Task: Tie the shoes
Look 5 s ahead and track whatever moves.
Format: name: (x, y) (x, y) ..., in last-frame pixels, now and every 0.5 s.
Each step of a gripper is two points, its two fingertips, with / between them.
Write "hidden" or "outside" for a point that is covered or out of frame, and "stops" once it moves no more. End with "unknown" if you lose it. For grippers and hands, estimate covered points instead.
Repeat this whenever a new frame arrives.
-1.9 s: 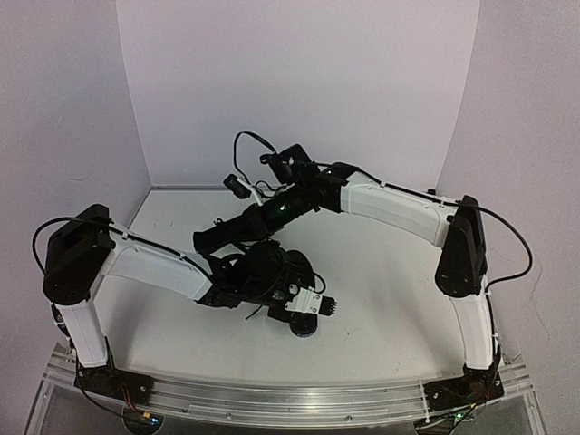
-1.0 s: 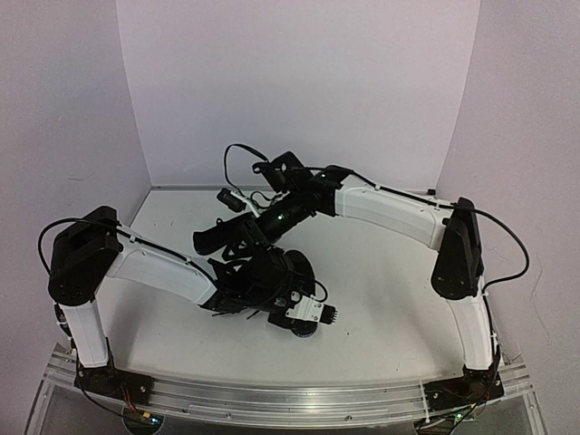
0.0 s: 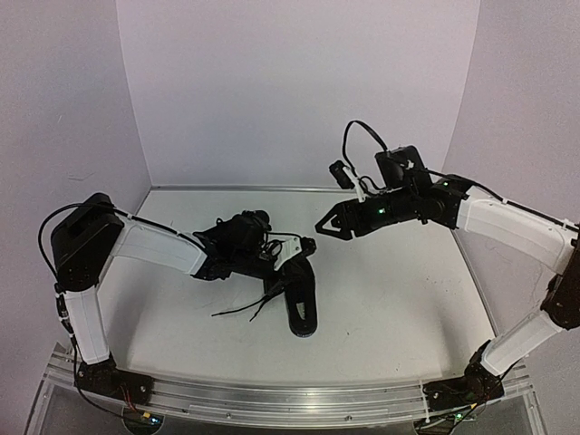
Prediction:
black shoelace: (266, 297) (266, 297) (266, 298) (267, 297) (268, 298) (268, 298) (268, 298) (268, 298) (274, 296) (286, 298) (295, 301)
left gripper: (292, 275)/(290, 282) (291, 270)/(290, 273) (288, 268)/(287, 271) (285, 266)/(285, 268) (287, 263)/(286, 266) (270, 257)/(269, 260) (239, 297)/(232, 303) (231, 312)/(227, 314) (263, 295)/(261, 298) (311, 293)/(309, 296) (336, 293)/(334, 297)
right gripper: (315, 227)/(317, 232) (320, 241)/(321, 246) (321, 246)/(322, 250) (319, 247)/(320, 251) (316, 249)/(318, 254) (314, 251)/(316, 256) (317, 257)/(318, 262) (321, 253)/(322, 258) (333, 246)/(334, 250) (345, 243)/(346, 248) (351, 247)/(352, 251)

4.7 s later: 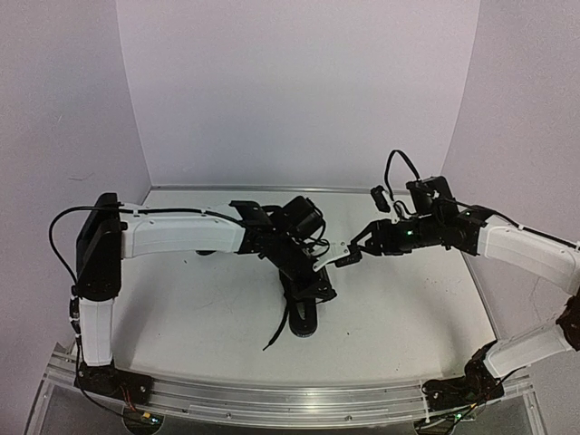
left gripper: (336, 294)/(334, 296) (336, 293)/(334, 297) (317, 273)/(315, 277) (288, 250)/(286, 256) (287, 261)/(284, 269) (289, 266)/(286, 273) stops
right gripper: (351, 242)/(352, 247) (351, 251)/(352, 256) (344, 271)/(345, 276) (323, 298)/(326, 304) (315, 304)/(318, 312) (315, 305)/(318, 310) (316, 305)/(318, 309) (316, 304)/(318, 308) (317, 303)/(319, 307) (320, 295)/(321, 300) (320, 295)/(321, 300)

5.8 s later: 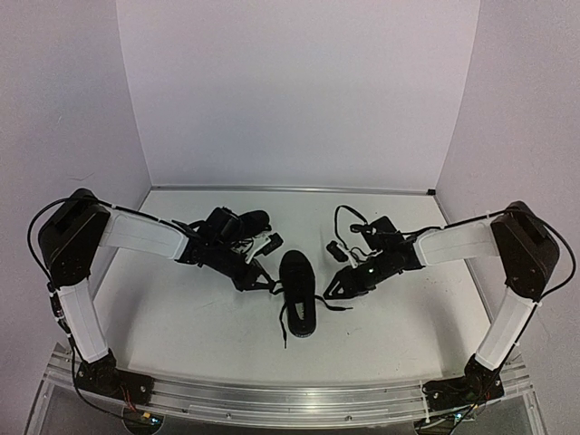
left gripper: (275, 284)/(274, 287) (277, 285)/(276, 289) (277, 285)/(276, 289) (276, 286)/(275, 290) (274, 285)/(273, 289) (277, 278)/(277, 284) (284, 276)/(283, 286) (290, 283)/(286, 294) (293, 285)/(288, 295) stops
right gripper: (323, 295)/(324, 299) (308, 269)/(314, 277) (303, 265)/(309, 275) (306, 271)/(311, 279) (310, 276)/(313, 282) stops

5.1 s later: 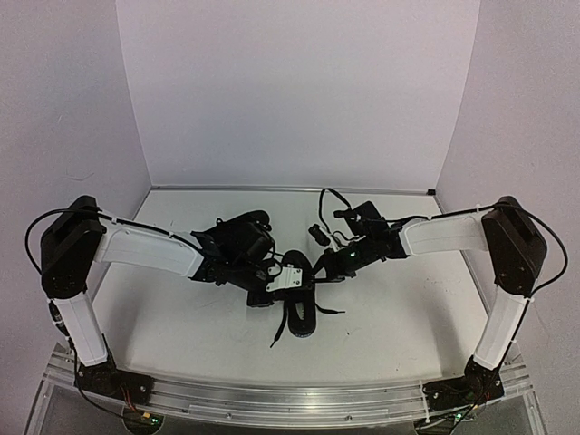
left gripper: (297, 286)/(291, 295) (301, 285)/(295, 294) (303, 282)/(297, 291) (305, 280)/(300, 286) (304, 281)/(301, 286) (298, 282)/(295, 287) (291, 281)/(288, 286) (294, 284)/(289, 291) (296, 286)/(291, 294) (301, 285)/(296, 292) (305, 283)/(301, 289)

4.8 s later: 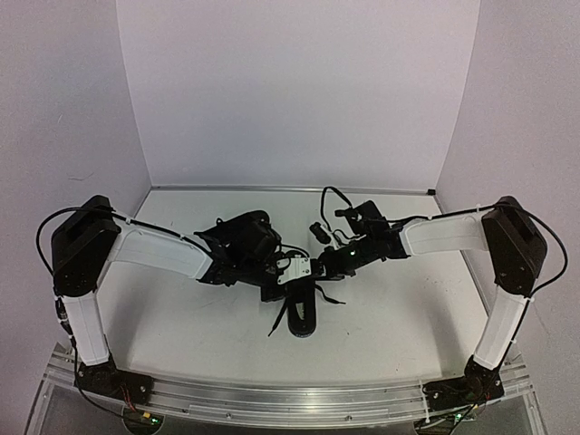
left gripper: (304, 284)/(300, 290) (305, 282)/(302, 288) (304, 282)/(301, 289) (304, 283)/(301, 290) (304, 284)/(300, 291) (304, 285)/(300, 292) (304, 285)/(300, 292) (304, 285)/(300, 293) (300, 285)/(295, 294) (290, 285)/(286, 294) (275, 275)/(275, 278)

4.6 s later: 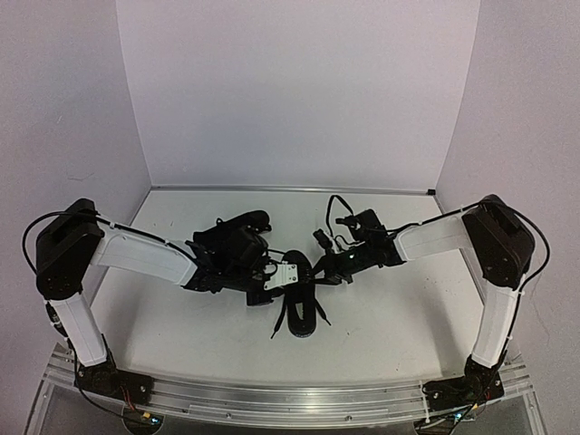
left gripper: (289, 285)/(285, 294) (275, 274)/(275, 277) (287, 261)/(286, 269) (292, 259)/(290, 267) (293, 265)/(291, 271) (288, 267)/(287, 272) (280, 270)/(279, 273) (276, 271)/(275, 274) stops
right gripper: (307, 277)/(309, 282) (310, 275)/(312, 279) (310, 275)/(312, 279) (310, 275)/(312, 279) (310, 275)/(312, 279) (310, 275)/(312, 279) (313, 280)/(315, 284) (323, 284)/(324, 288) (319, 276)/(323, 281) (310, 270)/(315, 279) (307, 274)/(312, 284)

